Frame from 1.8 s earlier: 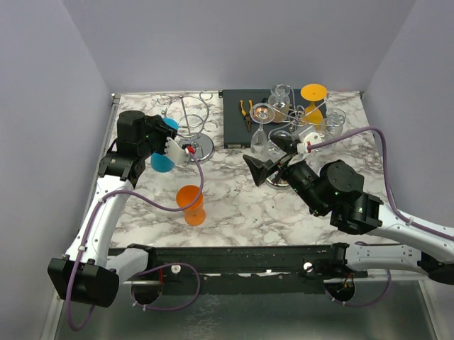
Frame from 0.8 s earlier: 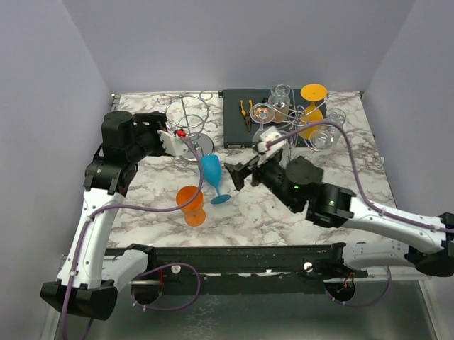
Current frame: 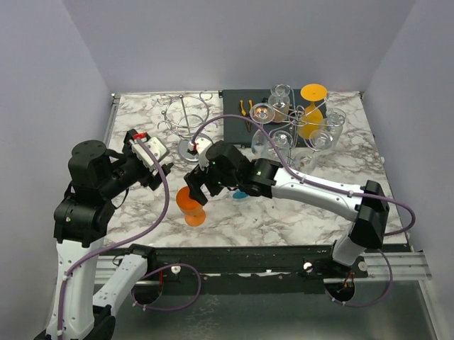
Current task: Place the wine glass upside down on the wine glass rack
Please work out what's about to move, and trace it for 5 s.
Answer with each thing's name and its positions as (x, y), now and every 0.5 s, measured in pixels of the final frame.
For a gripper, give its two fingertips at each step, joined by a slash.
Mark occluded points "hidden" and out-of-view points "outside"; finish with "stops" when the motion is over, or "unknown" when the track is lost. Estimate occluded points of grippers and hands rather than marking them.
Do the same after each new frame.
blue wine glass: (238, 174) (250, 168) stops
orange wine glass: (192, 204) (192, 204) (199, 192) (214, 155) (216, 145) (213, 147) (180, 148) (157, 155) (156, 153) (159, 148) (162, 146)
robot's left gripper: (156, 142)/(174, 163) (152, 144)/(173, 166) (151, 134)/(173, 154) (157, 132)/(177, 146) (172, 135)/(189, 146) (181, 134)/(181, 134) (157, 126)/(157, 126) (150, 138)/(150, 138) (156, 135)/(156, 135) (159, 130)/(159, 130) (162, 126)/(162, 126)
robot's right gripper: (191, 195)/(207, 178) (196, 196)/(201, 190) (207, 176)/(207, 176) (236, 136)/(236, 136) (238, 128)/(238, 128) (230, 139)/(236, 132) (239, 161)/(260, 138) (228, 164)/(248, 141) stops

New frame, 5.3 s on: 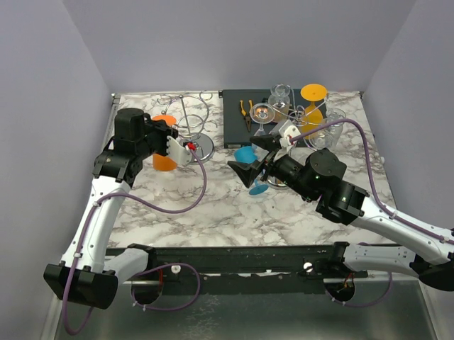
blue wine glass: (250, 168) (250, 168) (250, 168) (251, 167) (253, 165) (255, 163) (252, 164) (244, 167) (234, 171) (216, 174) (216, 155)
robot's left gripper: (165, 122)/(165, 128) (169, 121)/(169, 129) (161, 104)/(178, 131) (148, 97)/(178, 119) (145, 101)/(175, 125) (148, 106)/(178, 130) (149, 110)/(178, 135) (149, 110)/(178, 135) (150, 111)/(179, 135) (155, 134)/(179, 155) (158, 137)/(180, 161)
robot's right gripper: (229, 161)/(249, 138) (229, 161)/(249, 138) (215, 171)/(236, 153) (224, 188)/(245, 176) (235, 188)/(256, 179) (241, 184)/(261, 177) (234, 188)/(251, 181) (231, 192)/(244, 185) (224, 196)/(236, 188) (213, 202)/(223, 191) (216, 190)/(226, 176)

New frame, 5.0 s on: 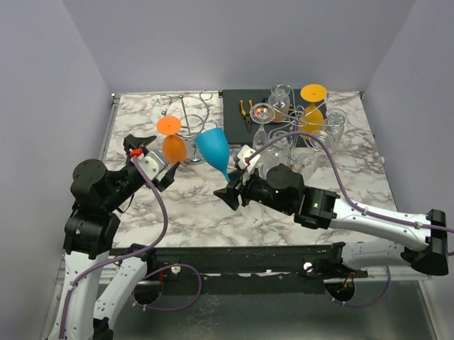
blue wine glass: (216, 154) (225, 164) (230, 176) (221, 191) (224, 197) (225, 199) (211, 198) (203, 196) (200, 194) (187, 145) (176, 132)
robot's left gripper: (158, 137)/(180, 161) (169, 112)/(190, 142) (190, 131)/(198, 168) (196, 148)/(197, 183) (195, 148)/(195, 186) (200, 148)/(199, 182) (201, 169)/(195, 198) (199, 181)/(199, 181) (200, 177)/(200, 178) (179, 136)/(180, 137) (170, 139)/(170, 140)
robot's right gripper: (216, 190)/(226, 176) (224, 203)/(228, 184) (250, 216)/(249, 192) (245, 227)/(241, 205) (255, 232)/(249, 209) (253, 235)/(244, 212) (243, 232)/(235, 208) (230, 229)/(222, 207) (231, 212)/(231, 171) (224, 158)/(243, 124) (184, 145)/(202, 127)

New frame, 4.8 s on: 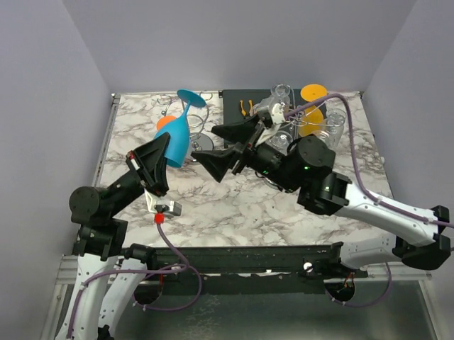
blue wine glass: (178, 132) (172, 132) (170, 132) (169, 130) (183, 108) (213, 115) (203, 133) (194, 152) (187, 132) (181, 112) (174, 82)
robot's left gripper: (171, 134)/(171, 134) (173, 144)/(173, 144) (175, 146)/(175, 146) (174, 147)/(174, 147) (177, 149)/(177, 148) (158, 126)/(172, 147) (169, 122)/(179, 142) (175, 128)/(176, 131) (177, 122)/(177, 122) (167, 95)/(167, 95) (151, 66)/(152, 66)
robot's right gripper: (193, 151)/(212, 128) (184, 129)/(200, 117) (174, 116)/(186, 109) (176, 100)/(176, 100) (186, 83)/(186, 82) (209, 95)/(209, 95) (188, 127)/(188, 127) (179, 137)/(179, 137) (180, 153)/(195, 130) (208, 161)/(223, 136) (241, 74)/(265, 62)

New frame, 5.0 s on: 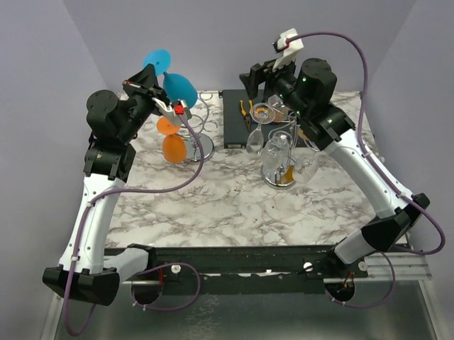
blue wine glass: (174, 81) (143, 75) (136, 79) (149, 86) (156, 92) (162, 98) (163, 110) (164, 116) (170, 114) (173, 113) (174, 113)
robot's left gripper: (152, 66)/(152, 67) (128, 62)/(128, 62) (122, 68)/(123, 69) (136, 74)/(136, 74) (144, 78)/(144, 78) (150, 82)/(150, 83) (159, 90)/(159, 90) (158, 87)/(159, 98) (155, 76)/(159, 101) (153, 72)/(157, 97) (123, 38)/(144, 67)
robot's right gripper: (240, 75)/(264, 63) (348, 67)/(373, 74) (351, 104)/(372, 115) (348, 121)/(368, 132) (346, 125)/(366, 136) (347, 126)/(367, 137) (347, 126)/(367, 138) (346, 126)/(366, 138) (346, 126)/(366, 138) (347, 124)/(368, 136) (350, 125)/(372, 139)

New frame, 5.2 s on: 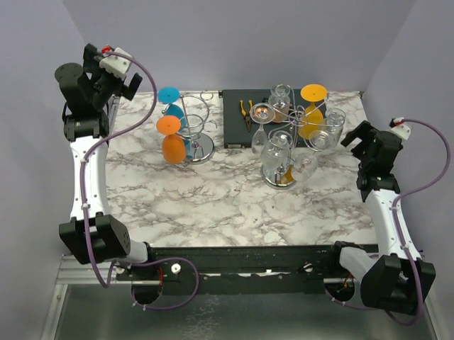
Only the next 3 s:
robot's left gripper: (107, 54)/(136, 73) (118, 142)/(143, 142) (140, 157)/(161, 155) (149, 161)/(170, 161) (148, 162)/(169, 162) (145, 158)/(167, 156) (145, 158)/(167, 156)
robot's right gripper: (351, 134)/(372, 148) (344, 157)/(361, 171) (340, 158)/(358, 171) (336, 156)/(356, 167) (327, 157)/(349, 164) (324, 153)/(346, 158) (324, 153)/(346, 158)

